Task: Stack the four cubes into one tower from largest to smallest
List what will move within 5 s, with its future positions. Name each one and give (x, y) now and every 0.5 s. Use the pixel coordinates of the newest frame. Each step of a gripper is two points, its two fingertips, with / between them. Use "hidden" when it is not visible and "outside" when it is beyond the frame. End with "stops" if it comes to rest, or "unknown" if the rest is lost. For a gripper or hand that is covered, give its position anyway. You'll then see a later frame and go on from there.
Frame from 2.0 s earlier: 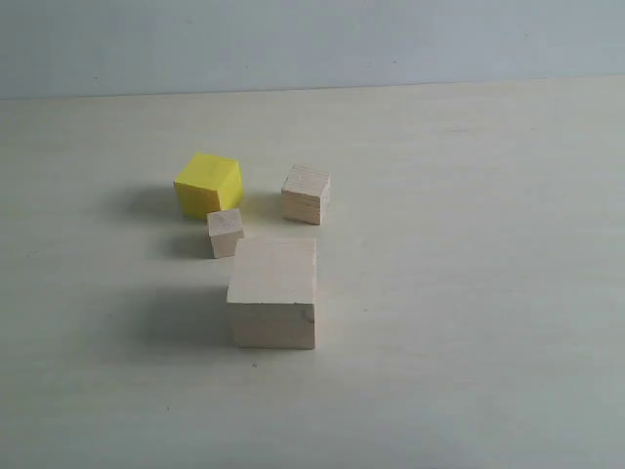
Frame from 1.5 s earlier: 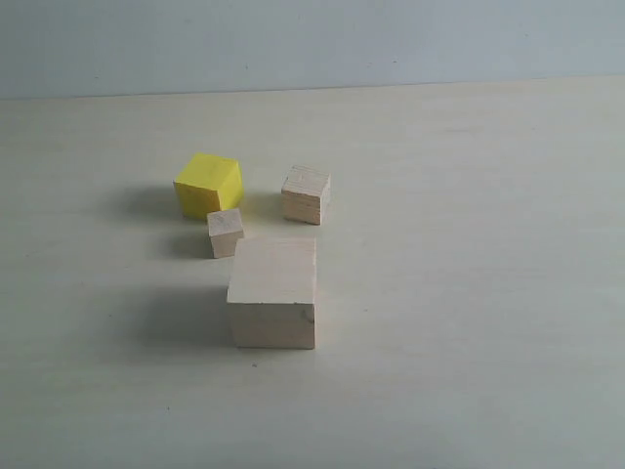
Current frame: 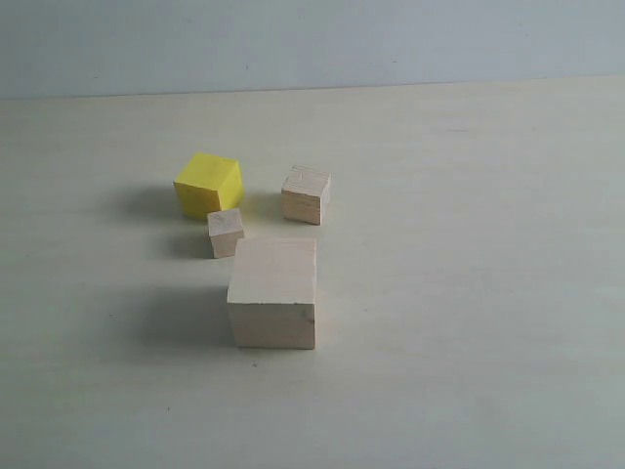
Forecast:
robot's right gripper: outside outside (498, 143)/(498, 143) (486, 111)/(486, 110) (437, 169)/(514, 96) (379, 197)/(453, 141) (319, 315)/(379, 247) (329, 349)/(361, 299) (328, 349)/(337, 339) (260, 394)/(265, 384) (255, 341)/(255, 340)

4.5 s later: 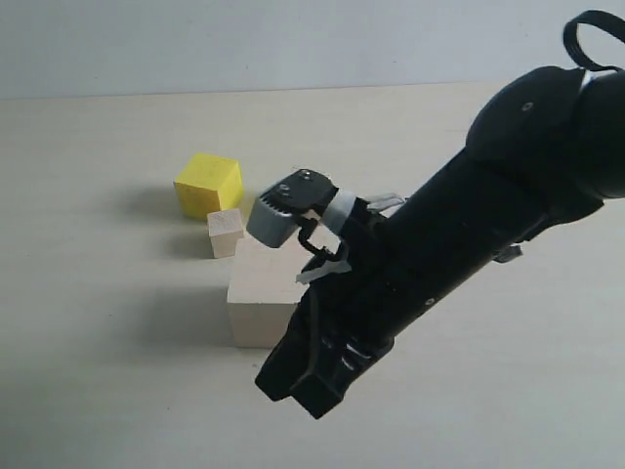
large wooden cube: (273, 291) (273, 285) (273, 279) (270, 255) (278, 245) stops
robot's right gripper: (260, 394)/(265, 384) (255, 341)/(255, 340) (269, 324)/(269, 323) (269, 267)/(269, 267) (279, 269)/(279, 269) (287, 266)/(288, 266) (271, 271)/(271, 270) (260, 264)/(260, 264) (259, 266)/(259, 266) (260, 274)/(260, 274) (251, 267)/(252, 267)

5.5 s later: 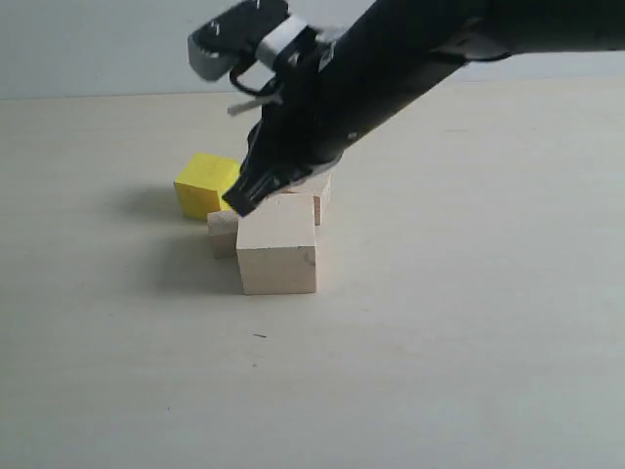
medium wooden cube: (307, 194) (307, 194) (307, 194) (307, 195) (313, 196) (342, 203) (387, 219) (395, 223) stops
robot's right gripper: (247, 183)/(247, 182) (347, 82)/(347, 82) (275, 103)/(276, 103) (264, 153)/(264, 153) (285, 173)/(286, 173) (330, 182)/(330, 182) (388, 194)/(388, 194) (351, 50)/(352, 50) outside outside outside

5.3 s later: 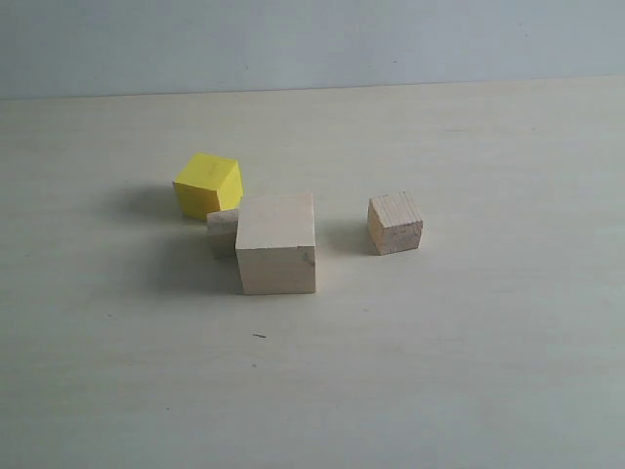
small wooden cube: (226, 234) (226, 234) (226, 234) (226, 234) (226, 234) (226, 234) (222, 234) (204, 237) (187, 239) (147, 233) (139, 228)
robot's left gripper: outside outside (57, 149)/(58, 148) (94, 157)/(95, 157) (105, 63)/(106, 63) (145, 139)/(146, 139) (204, 202)/(205, 202) (238, 216)/(238, 216) (192, 234)/(192, 234) (111, 211)/(111, 211) (143, 106)/(167, 103)
robot's right gripper: outside outside outside outside outside outside outside (579, 5)/(579, 5) (578, 13)/(579, 13) stops

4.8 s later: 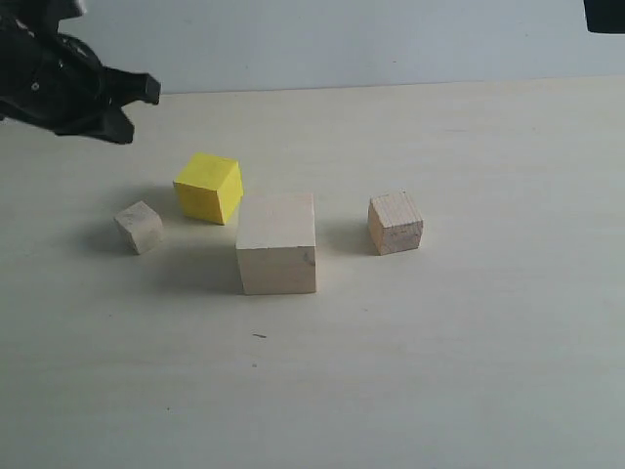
yellow cube: (209, 188) (209, 188) (209, 188) (209, 188) (209, 188) (206, 187) (202, 187) (193, 165) (194, 118) (228, 113) (270, 140)
robot's left gripper: (131, 138)/(132, 138) (175, 105)/(228, 102) (159, 119)/(219, 133) (172, 151)/(230, 163) (187, 163)/(242, 175) (171, 182)/(225, 199) (180, 177)/(225, 191) (171, 175)/(216, 191) (156, 101)/(204, 121) (203, 84)/(242, 108) (256, 119)/(286, 159)
robot's right gripper: (580, 12)/(580, 12) (579, 18)/(580, 18) (579, 39)/(580, 39) (579, 40)/(580, 40) (579, 40)/(580, 40) (579, 40)/(580, 40) (579, 39)/(580, 39) (579, 39)/(580, 39) (579, 39)/(580, 39) (579, 42)/(580, 42) (579, 46)/(580, 46)

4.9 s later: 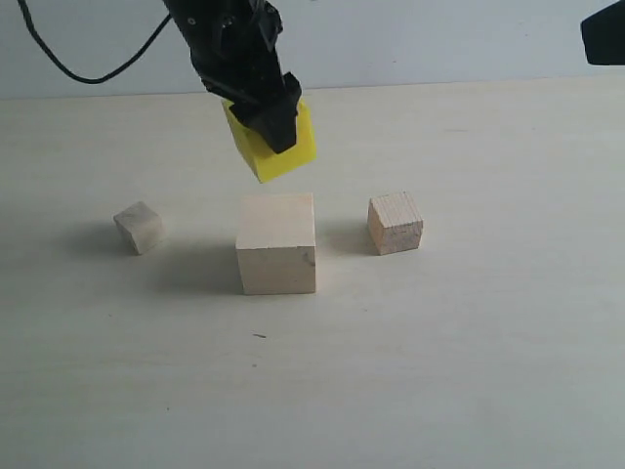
yellow cube: (269, 135) (273, 160) (271, 178) (271, 187) (271, 196) (270, 202) (270, 202) (270, 202) (270, 202) (274, 199) (276, 197)
robot's left gripper: (256, 108)/(288, 147) (264, 132)/(287, 175) (272, 153)/(276, 202) (268, 173)/(264, 222) (277, 177)/(275, 226) (275, 182)/(274, 229) (275, 181)/(274, 230) (273, 179)/(276, 236) (272, 177)/(277, 238) (289, 146)/(299, 221) (272, 167)/(265, 242)

